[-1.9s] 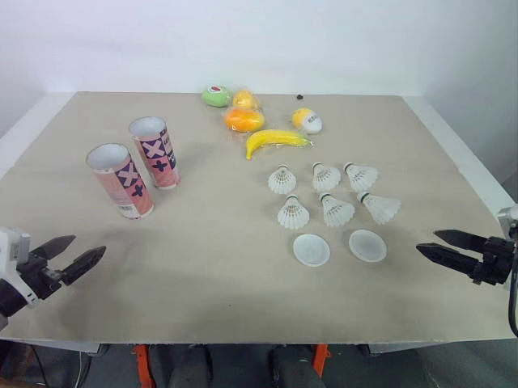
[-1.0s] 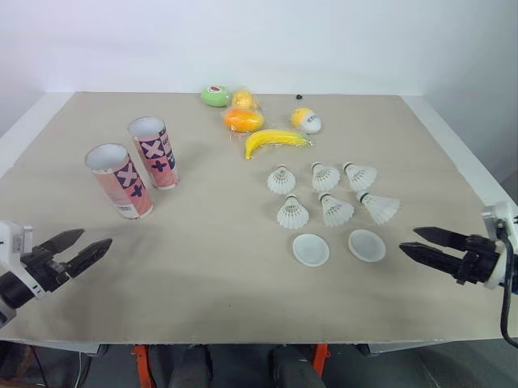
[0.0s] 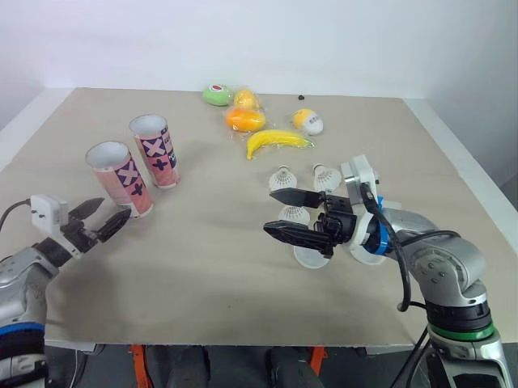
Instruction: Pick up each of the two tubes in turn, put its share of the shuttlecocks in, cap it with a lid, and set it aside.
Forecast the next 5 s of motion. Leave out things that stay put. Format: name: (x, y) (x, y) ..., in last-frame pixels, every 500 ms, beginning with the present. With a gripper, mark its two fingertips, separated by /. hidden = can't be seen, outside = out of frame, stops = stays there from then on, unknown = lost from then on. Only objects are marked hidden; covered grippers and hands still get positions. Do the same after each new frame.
pink shuttlecock tube: (121, 183) (128, 178) (134, 176) (137, 176) (140, 182) (166, 218) (179, 240) (180, 243) (180, 242) (181, 241) (183, 240)
white shuttlecock: (293, 213) (293, 213) (293, 213) (293, 213) (293, 213) (293, 213) (296, 213) (296, 213) (283, 210) (252, 203) (221, 196)
left gripper: (104, 198)/(131, 209) (126, 187)/(152, 200) (139, 186)/(164, 199) (144, 187)/(167, 200) (148, 195)/(170, 207) (176, 228)/(187, 252) (183, 251)/(185, 278) stops
right gripper: (269, 194)/(263, 227) (268, 191)/(260, 225) (268, 185)/(255, 220) (267, 183)/(252, 217) (268, 185)/(253, 220) (282, 203)/(263, 227) (289, 210)/(267, 224) (289, 211)/(268, 222) (282, 209)/(263, 219) (264, 203)/(252, 213) (246, 196)/(240, 207)

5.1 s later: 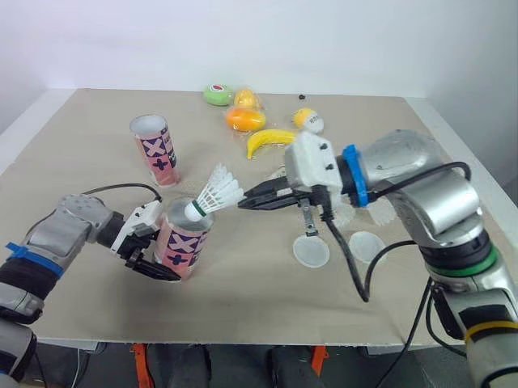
pink shuttlecock tube: (184, 240) (186, 238) (187, 237) (186, 237) (186, 238) (187, 238) (189, 238) (189, 238) (191, 238) stops
white shuttlecock: (282, 180) (282, 180) (282, 180) (284, 180) (285, 179) (286, 178) (280, 173) (253, 161) (223, 195) (202, 212) hidden
right gripper: (243, 195)/(238, 205) (234, 180)/(235, 205) (238, 173)/(239, 202) (262, 176)/(253, 196) (285, 179)/(267, 190) (284, 178)/(272, 185) (276, 175)/(271, 179) (256, 168)/(252, 172) (238, 194)/(238, 210) (251, 195)/(251, 226) (322, 203)/(303, 226)

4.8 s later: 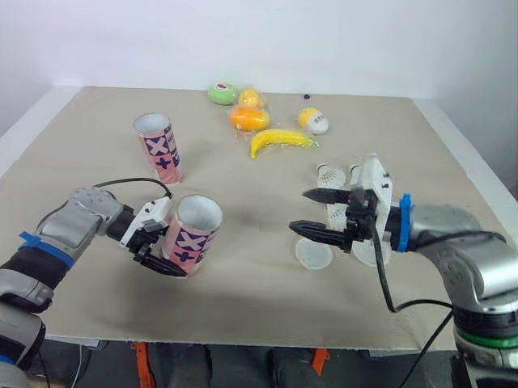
pink shuttlecock tube: (193, 236) (195, 236) (197, 236) (197, 236) (199, 234) (201, 233) (202, 232) (203, 230) (204, 227) (205, 227) (210, 228)
white shuttlecock: (340, 212) (340, 212) (342, 213) (342, 213) (296, 202) (250, 192) (210, 211) (211, 209) (210, 208) (212, 207) (216, 208)
left gripper: (193, 249)/(188, 275) (195, 248)/(190, 274) (197, 247)/(193, 273) (198, 247)/(194, 273) (200, 246)/(196, 272) (202, 245)/(198, 271) (202, 244)/(197, 270) (203, 241)/(198, 267) (205, 238)/(200, 264) (206, 238)/(201, 264) (211, 239)/(208, 265)
right gripper: (302, 194)/(289, 225) (353, 216)/(324, 227) (342, 214)/(314, 224) (334, 214)/(319, 219) (298, 205)/(287, 212) (262, 196)/(256, 204) (223, 187)/(233, 216) (219, 162)/(225, 194) (212, 209)/(215, 215) (214, 202)/(217, 208) (230, 195)/(236, 206)

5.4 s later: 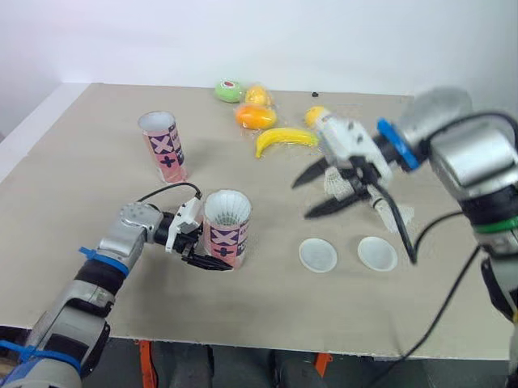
pink shuttlecock tube: (226, 230) (245, 234) (248, 236) (247, 235) (246, 235) (247, 234) (249, 234) stops
white shuttlecock: (227, 211) (244, 216) (248, 219) (247, 218) (246, 216) (247, 216) (249, 218) hidden hidden (253, 218) hidden
round white plastic lid: (317, 252) (315, 252) (319, 254) (322, 259) (293, 217) (270, 203) (250, 200) (253, 208) (254, 210) (252, 203) (251, 203)
left gripper: (231, 242)/(233, 268) (252, 242)/(258, 269) stops
right gripper: (291, 188)/(304, 217) (304, 219)/(315, 254) (305, 229)/(310, 251) (312, 241)/(313, 247) (281, 194)/(283, 201) (256, 180)/(259, 187) (235, 178)/(237, 185) (237, 188)/(240, 195) (240, 189)/(242, 195) (237, 182)/(240, 189) (235, 182)/(238, 189)

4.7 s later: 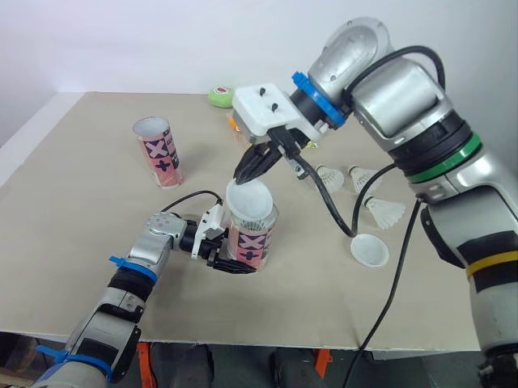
round white plastic lid: (249, 198) (252, 206) (254, 211) (256, 212) (253, 212) (250, 212) (250, 213) (250, 214) (250, 215) (250, 218) (249, 222)
left gripper: (255, 243)/(257, 270) (255, 243)/(257, 270) (255, 243)/(257, 270) (255, 243)/(257, 270) (254, 243)/(257, 270) (254, 243)/(257, 271) (254, 243)/(257, 271) (255, 244)/(257, 272) (256, 245)/(258, 273) (250, 247)/(250, 277) (240, 249)/(237, 284)
right gripper: (234, 177)/(236, 184) (236, 186)/(239, 192) (239, 191)/(242, 198) (242, 192)/(245, 199) (230, 177)/(244, 203) (223, 170)/(243, 206) (240, 200)/(243, 207) (247, 186)/(253, 201) (254, 172)/(264, 195) (268, 179)/(274, 210) (288, 201)/(285, 239)

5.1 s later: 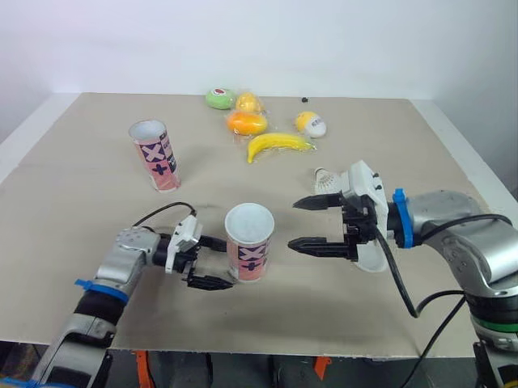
pink shuttlecock tube: (248, 242) (247, 241) (244, 242) (241, 242) (243, 242) (252, 235) (316, 196) (468, 158) (472, 194) (475, 196) (469, 193)
round white plastic lid: (249, 222) (248, 222) (244, 222) (241, 221) (243, 224) (253, 215) (325, 171) (491, 127) (497, 168) (503, 172) (495, 169)
left gripper: (238, 249)/(234, 285) (207, 232)/(208, 270) (207, 221)/(209, 262) (214, 223)/(216, 264) (219, 224)/(221, 265) (226, 222)/(228, 264) (243, 213)/(246, 254) (273, 198)/(281, 235) (279, 196)/(288, 233) (274, 192)/(285, 228) (245, 208)/(259, 240)
right gripper: (292, 205)/(287, 245) (275, 225)/(270, 264) (256, 231)/(250, 272) (247, 229)/(237, 269) (247, 233)/(236, 269) (255, 227)/(245, 260) (314, 193)/(300, 216) (459, 153)/(441, 165) (463, 187)/(444, 199) (454, 199)/(434, 213) (424, 214)/(402, 233)

